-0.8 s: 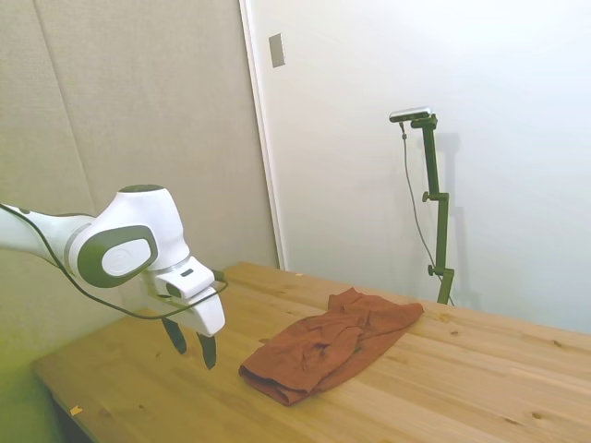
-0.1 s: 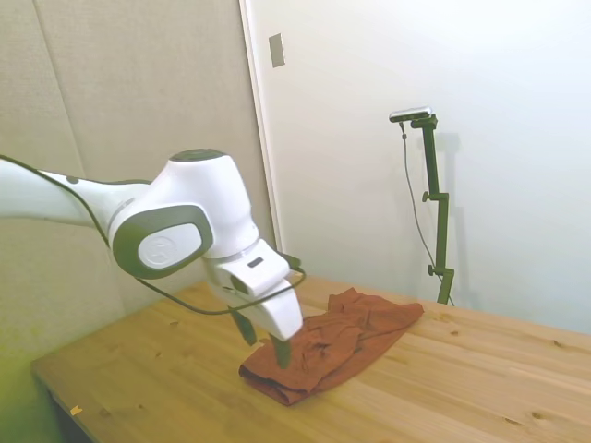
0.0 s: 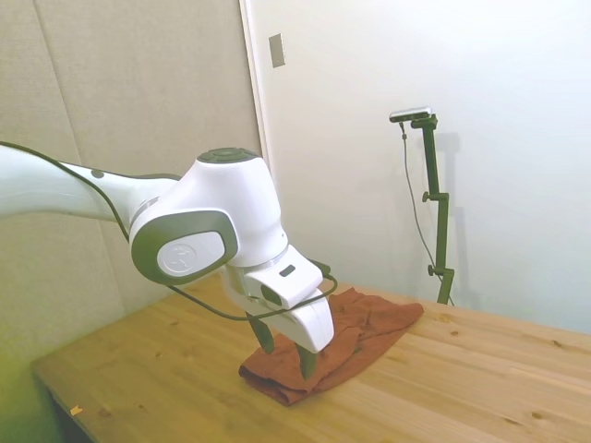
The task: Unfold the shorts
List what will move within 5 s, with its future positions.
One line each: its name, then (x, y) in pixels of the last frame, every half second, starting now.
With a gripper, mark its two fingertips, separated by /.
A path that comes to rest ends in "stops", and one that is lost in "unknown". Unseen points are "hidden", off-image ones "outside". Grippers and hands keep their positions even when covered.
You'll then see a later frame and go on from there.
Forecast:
gripper: (308, 371)/(275, 347) (333, 388)/(299, 360) (332, 390)/(301, 356) (324, 391)/(297, 356) (310, 384)/(284, 351) (305, 381)/(286, 357) (304, 384)/(294, 371) (306, 388)/(305, 387) (322, 385)/(322, 385) (297, 339)/(297, 339) (257, 316)/(257, 316)

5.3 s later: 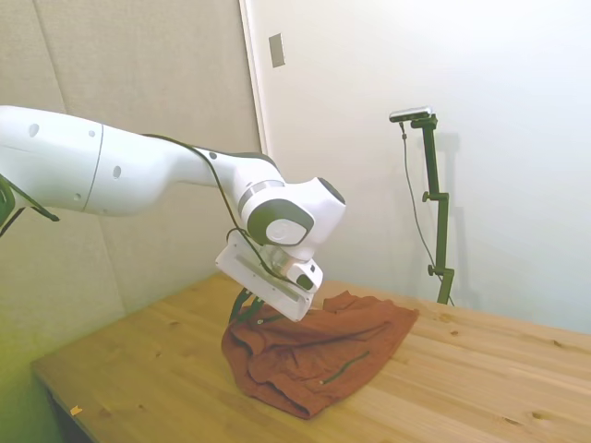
gripper: (236, 322)/(236, 322) (220, 311)/(211, 306) (324, 319)/(300, 308) (377, 309)/(352, 292) (377, 325)/(359, 310) (377, 326)/(358, 311) (373, 327)/(363, 319) (363, 315)/(361, 314) (334, 294)/(334, 294) (295, 270)/(295, 270) (281, 268)/(281, 268)

